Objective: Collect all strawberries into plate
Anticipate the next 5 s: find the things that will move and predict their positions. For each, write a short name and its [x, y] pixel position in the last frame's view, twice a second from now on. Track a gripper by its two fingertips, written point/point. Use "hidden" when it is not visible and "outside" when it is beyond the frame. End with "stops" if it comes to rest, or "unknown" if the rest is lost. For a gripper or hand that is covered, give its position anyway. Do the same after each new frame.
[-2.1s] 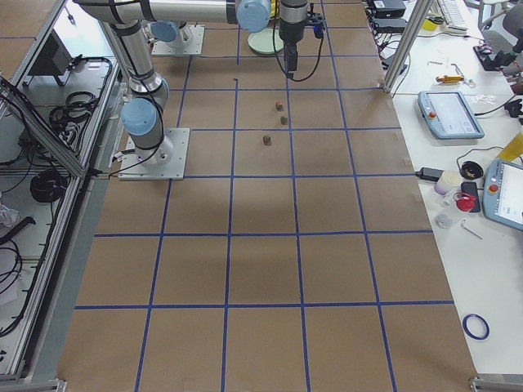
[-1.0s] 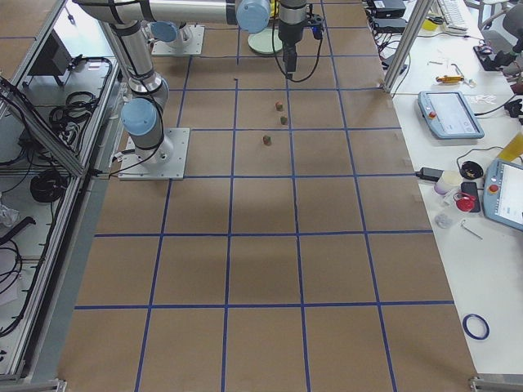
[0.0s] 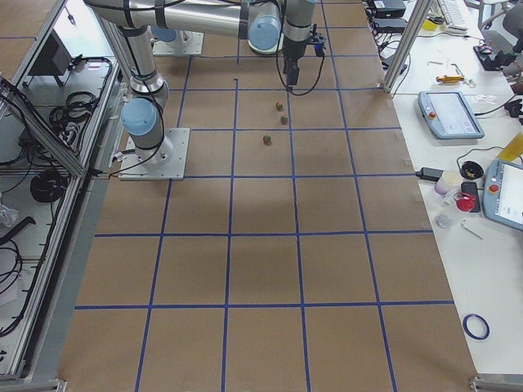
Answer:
small red strawberry: [266, 140] [266, 140] [266, 140] [266, 140] [268, 129] [271, 106] [274, 82] [273, 81] [271, 82] [270, 82] hidden
robot's right gripper: [286, 75]/[289, 91] [275, 104]/[277, 119] [268, 123]/[271, 138] [264, 131]/[267, 144] [263, 136]/[265, 143] [282, 117]/[283, 122] [275, 81]/[275, 85] [262, 77]/[262, 79] [264, 76]/[264, 83] [273, 90]/[273, 102] [277, 97]/[278, 109]

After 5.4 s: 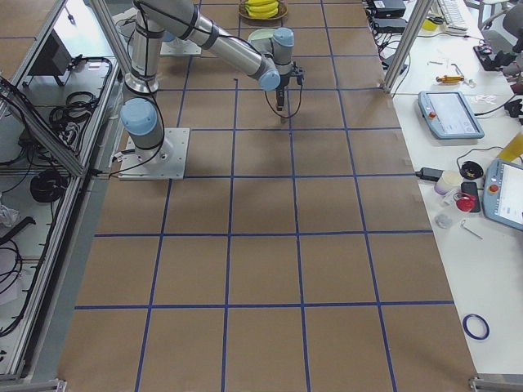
small red strawberry: [279, 106] [276, 92] [274, 78] [271, 69] [268, 73] [268, 73] hidden hidden hidden hidden hidden
small red strawberry: [284, 120] [284, 120] [284, 120] [284, 120] [284, 120] [284, 120] [284, 120] [284, 120] [284, 120] [287, 117] [281, 93]
robot's right gripper: [278, 100]/[279, 110] [280, 101]/[280, 106] [283, 77]/[282, 83] [271, 66]/[270, 71] [268, 64]/[267, 76] [277, 67]/[277, 80] [284, 100]/[286, 114] [281, 110]/[283, 122] [281, 113]/[283, 123] [286, 114]/[286, 119] [292, 99]/[292, 103]

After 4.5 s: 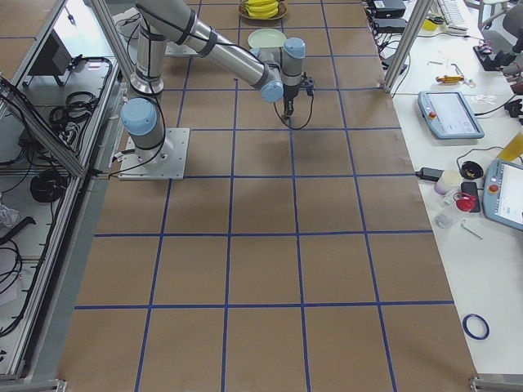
small red strawberry: [287, 117] [280, 91] [273, 65] [271, 62] [269, 64] hidden hidden hidden hidden [268, 65] [268, 65]
robot's left gripper: outside/[281, 2] outside/[281, 2] outside/[281, 2] outside/[281, 1] outside/[281, 1] outside/[282, 1] outside/[281, 1] outside/[281, 2] outside/[281, 2] outside/[282, 4] [281, 17]/[281, 27]
robot's right gripper: [286, 114]/[287, 119] [292, 96]/[292, 101] [277, 62]/[276, 67] [267, 58]/[266, 63] [268, 55]/[267, 66] [283, 57]/[281, 72] [298, 80]/[296, 94] [299, 90]/[299, 105] [291, 71]/[293, 87] [282, 60]/[285, 76] [281, 58]/[284, 73]

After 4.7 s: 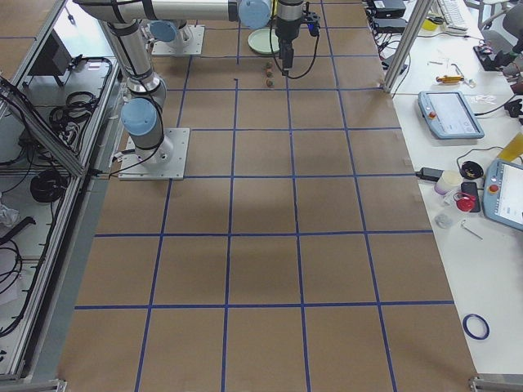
robot's left gripper: outside/[283, 8] [278, 26]/[278, 37] [273, 41]/[273, 51] [270, 52]/[269, 62] [268, 58]/[268, 66] [271, 57]/[272, 61] [266, 38]/[266, 43] [266, 38]/[266, 45] [273, 46]/[274, 58] [271, 63]/[272, 74] [271, 68]/[271, 72]

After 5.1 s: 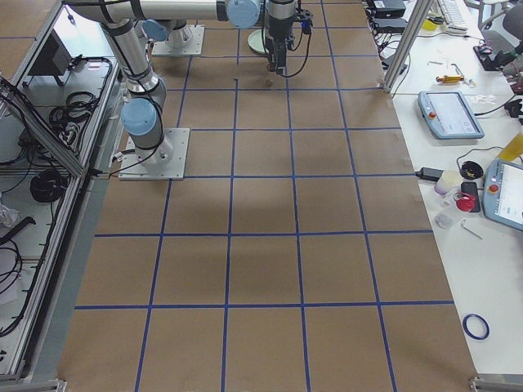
small red strawberry: [270, 82] [270, 82] [270, 82] [270, 82] [270, 82] [272, 78] [273, 74] [272, 60] [269, 42] stops
small red strawberry: [270, 68] [270, 54] [270, 42] hidden hidden hidden hidden hidden hidden hidden hidden
robot's left gripper: [271, 66]/[272, 71] [276, 42]/[276, 47] [271, 37]/[271, 42] [275, 39]/[276, 52] [273, 63]/[276, 75] [269, 74]/[271, 86] [272, 75]/[273, 80] [278, 46]/[278, 51] [269, 31]/[270, 36] [272, 27]/[272, 37] [277, 4]/[275, 16]

